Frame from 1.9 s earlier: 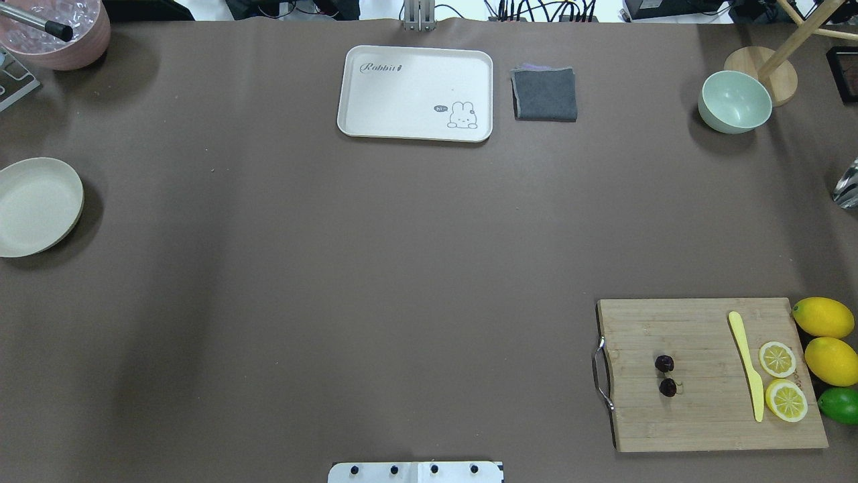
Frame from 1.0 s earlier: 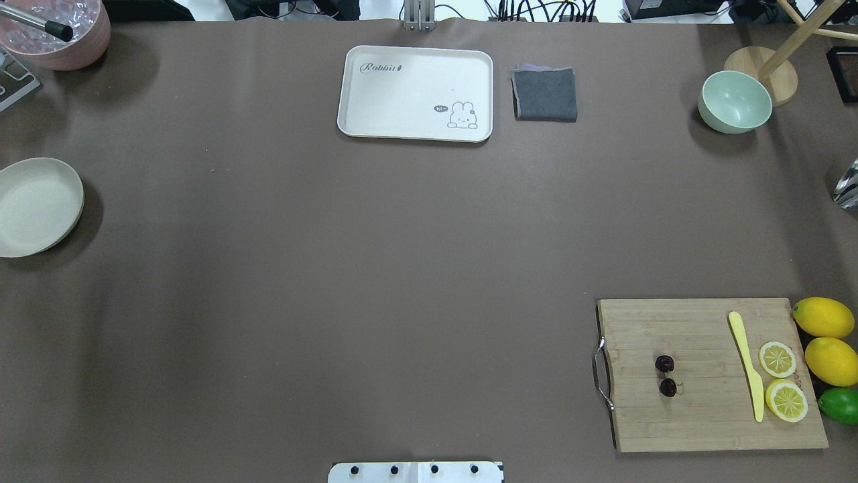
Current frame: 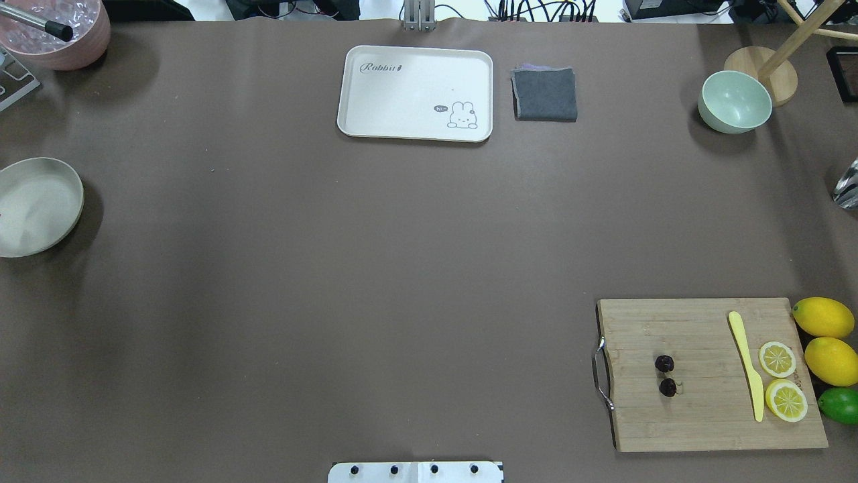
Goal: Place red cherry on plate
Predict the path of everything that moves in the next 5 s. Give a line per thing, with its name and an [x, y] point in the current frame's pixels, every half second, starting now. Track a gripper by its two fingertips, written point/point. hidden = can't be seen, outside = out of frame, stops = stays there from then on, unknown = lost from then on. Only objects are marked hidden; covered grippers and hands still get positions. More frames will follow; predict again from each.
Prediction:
round white plate: [28, 207] [26, 205] [23, 204] [28, 196] [83, 137] [226, 140] [360, 186] [396, 220] [405, 243] [413, 264] [413, 264]
robot's left gripper: outside outside outside outside outside [169, 148]/[171, 147] [317, 208]/[318, 206] [358, 264]/[359, 263] [359, 277]/[365, 274] [321, 243]/[360, 229] [262, 185]/[308, 178]
robot's right gripper: outside outside outside outside outside outside outside outside outside outside [740, 223]/[796, 231]

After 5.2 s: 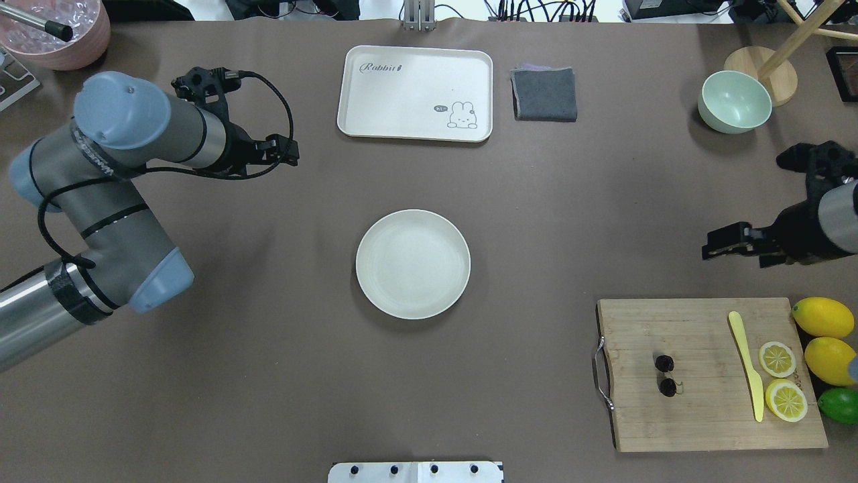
pair of dark red cherries: [666, 376] [666, 376] [666, 376] [666, 376] [664, 371] [648, 349] [543, 290] [459, 267] [414, 277] [413, 284] [413, 284]
robot's left gripper: [248, 170]/[294, 162] [228, 155]/[275, 145] [228, 153]/[275, 143] [231, 154]/[278, 144] [234, 153]/[281, 143] [227, 146]/[274, 139] [168, 126]/[218, 130] [99, 109]/[149, 116] [85, 109]/[135, 116] [82, 109]/[132, 116] [8, 97]/[60, 108]
robot's right gripper: [707, 253]/[760, 260] [648, 328]/[700, 332] [645, 373]/[696, 373] [653, 383]/[692, 384] [676, 387]/[678, 387] [667, 364]/[668, 365] [562, 300]/[563, 300] [459, 261]/[461, 262] [418, 285]/[419, 285] [403, 281]/[429, 282] [489, 209]/[543, 208]

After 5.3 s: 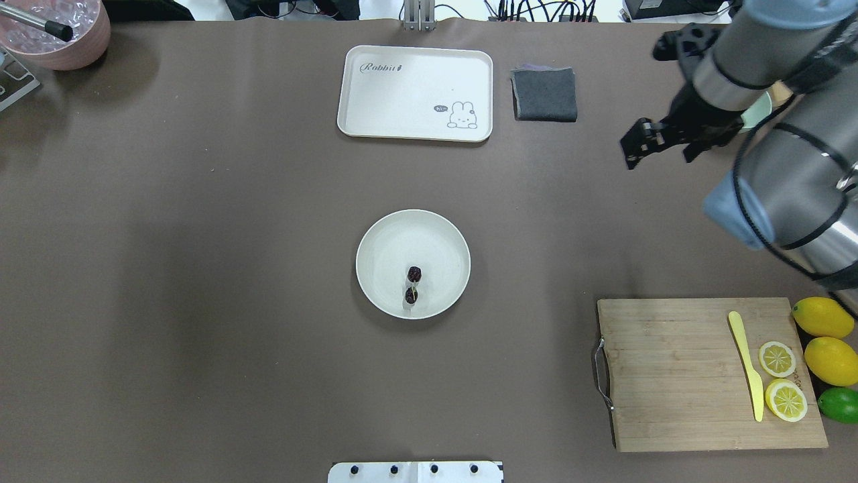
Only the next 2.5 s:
robot's right gripper: [633, 167]/[686, 160] outside outside outside stops

